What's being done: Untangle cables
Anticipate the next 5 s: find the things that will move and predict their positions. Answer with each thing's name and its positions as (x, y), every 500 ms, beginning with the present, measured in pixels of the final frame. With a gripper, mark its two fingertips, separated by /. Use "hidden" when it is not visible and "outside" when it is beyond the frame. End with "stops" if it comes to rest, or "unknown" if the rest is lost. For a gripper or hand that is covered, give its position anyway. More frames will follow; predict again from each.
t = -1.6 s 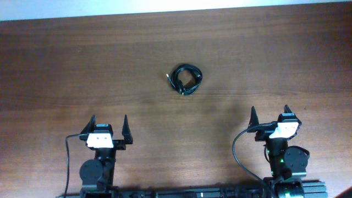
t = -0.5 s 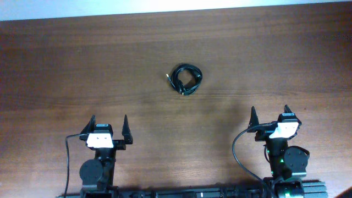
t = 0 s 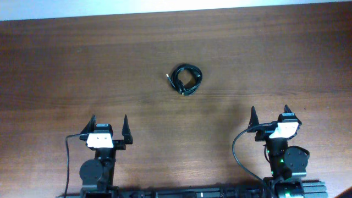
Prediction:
robot's left gripper: (95, 116)/(125, 116) (95, 112)/(126, 113) (90, 104)/(128, 114) (103, 70)/(135, 81) (136, 68)/(157, 73) (129, 82)/(151, 82) (133, 82)/(154, 76) (142, 92)/(163, 86) stops
robot's right gripper: (254, 108)/(283, 107) (254, 108)/(283, 107) (254, 108)/(283, 107) (253, 108)/(283, 107) (249, 110)/(272, 97) (241, 78)/(266, 75) (193, 80)/(212, 84) (193, 80)/(204, 84) (190, 84)/(199, 87) (194, 85)/(194, 85) (185, 67)/(185, 67)

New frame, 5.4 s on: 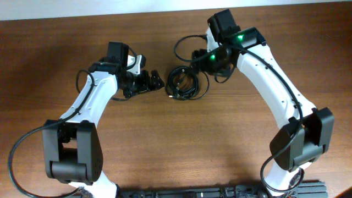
black cable with white plug: (182, 83) (182, 83) (182, 83) (182, 83) (183, 82) (183, 82) (183, 82) (183, 82) (183, 82) (183, 82) (185, 91)
thin black cable: (183, 83) (183, 83) (183, 83) (183, 83) (184, 82) (184, 82) (184, 82) (184, 82) (184, 82) (184, 82) (186, 91)
robot's left gripper: (142, 91)/(163, 85) (142, 92)/(163, 85) (142, 92)/(163, 85) (142, 92)/(163, 85) (142, 92)/(163, 85) (142, 92)/(163, 85) (142, 92)/(163, 85) (142, 92)/(163, 86) (142, 92)/(163, 86) (142, 93)/(163, 87) (162, 93)/(175, 88)
robot's right gripper: (192, 71)/(213, 73) (203, 81)/(222, 82) (204, 90)/(215, 90) (199, 76)/(199, 76) (200, 37)/(207, 38) (205, 77)/(227, 79) (200, 96)/(217, 100) (197, 98)/(212, 103) (195, 96)/(205, 102) (199, 99)/(199, 99) (188, 53)/(188, 53)

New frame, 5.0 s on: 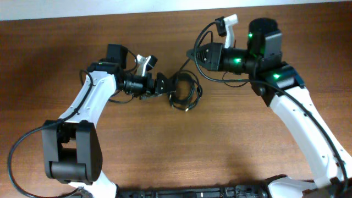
black cable with gold plugs: (185, 83) (187, 73) (185, 75) (183, 71) (181, 65) (179, 59) (175, 59) (176, 61) (177, 54) (198, 72) (207, 90)
black cable with white plug: (185, 91) (186, 89) (184, 96) (183, 92) (182, 84) (181, 77) (178, 78) (187, 77) (197, 74) (213, 79) (215, 80)
thin black cable: (186, 91) (186, 89) (184, 96) (183, 92) (182, 84) (181, 77) (178, 78) (187, 77) (197, 74) (213, 79) (215, 80)
robot's left gripper: (162, 93)/(175, 88) (168, 70)/(176, 78) (173, 68)/(185, 83) (183, 75)/(185, 78) (178, 69)/(178, 69) (170, 48)/(170, 48) (170, 47)/(170, 47) (141, 65)/(141, 65) (135, 29)/(135, 29) (106, 12)/(106, 12) (115, 18)/(115, 18)
robot's right gripper: (188, 53)/(188, 53) (186, 33)/(186, 33) (187, 31)/(187, 31) (187, 31)/(187, 31) (205, 35)/(205, 36) (195, 61)/(204, 66) (181, 72)/(188, 73) (207, 79)/(207, 79) (205, 73)/(206, 73) (225, 85)/(228, 87) (210, 61)/(231, 68)

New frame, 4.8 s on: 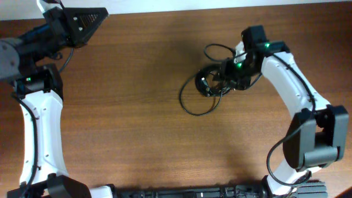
black cable with gold plugs: (207, 90) (207, 90) (207, 90) (207, 90) (209, 84) (212, 74) (214, 68) (211, 66) (211, 66) (213, 62) (214, 53)
black cable with white plug: (215, 80) (215, 80) (215, 81) (215, 81) (211, 86) (206, 96) (202, 101) stops
thin black cable: (215, 80) (215, 80) (215, 81) (215, 81) (214, 84) (211, 89) stops
robot's left gripper: (107, 12)/(107, 12) (140, 44)/(143, 38) (121, 77)/(146, 66) (118, 79)/(144, 68) (118, 80)/(143, 69) (130, 78)/(153, 67) (162, 68)/(173, 50) (180, 70)/(201, 75) (190, 63)/(207, 77) (205, 74)/(206, 75) (204, 51)/(204, 51)
robot's right gripper: (213, 78)/(224, 84) (215, 60)/(240, 65) (210, 87)/(224, 87) (211, 89)/(222, 87) (215, 40)/(215, 40) outside outside outside outside outside outside

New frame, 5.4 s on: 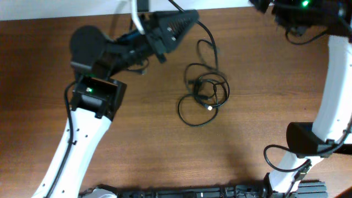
black cable with gold plugs: (201, 47) (177, 29) (154, 16) (124, 26) (66, 50) (96, 37) (97, 21) (66, 30) (51, 43) (50, 43) (51, 39)
black cable with white plug: (201, 99) (195, 92) (195, 93) (195, 90) stops
robot's left gripper: (193, 12)/(193, 12) outside outside outside (101, 30)/(101, 30) (119, 16)/(119, 16) outside (31, 28)/(41, 19) (26, 46)/(42, 31) (44, 48)/(58, 35) (57, 25)/(57, 25)
robot's right gripper: (248, 5)/(272, 21) (210, 51)/(231, 58) (192, 56)/(214, 57) (189, 62)/(212, 67) (214, 57)/(237, 66) (241, 56)/(261, 71) (240, 59)/(261, 75) (240, 61)/(261, 77) (240, 61)/(261, 77) (232, 63)/(254, 78) (226, 65)/(248, 79)

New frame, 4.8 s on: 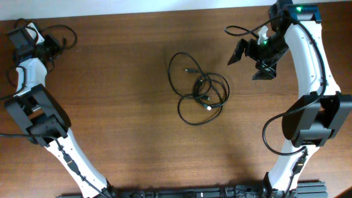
black cable with gold plugs: (49, 43) (53, 32) (56, 31) (57, 34) (42, 41) (45, 46) stops
robot's left gripper: (57, 41)/(57, 41) (52, 10)/(52, 10) (37, 66)/(52, 49) (35, 47)/(50, 36) (28, 60)/(28, 60) (25, 62)/(33, 42) (75, 46)/(90, 28) (172, 49)/(196, 46) (186, 66)/(210, 60) (195, 60)/(200, 59) (202, 33)/(202, 33)
robot's right gripper: (229, 64)/(251, 78) (224, 66)/(247, 79) (224, 66)/(247, 79) (226, 66)/(249, 79) (226, 67)/(249, 79) (226, 67)/(249, 79) (226, 65)/(249, 77) (241, 63)/(266, 73) (265, 63)/(290, 76) stops

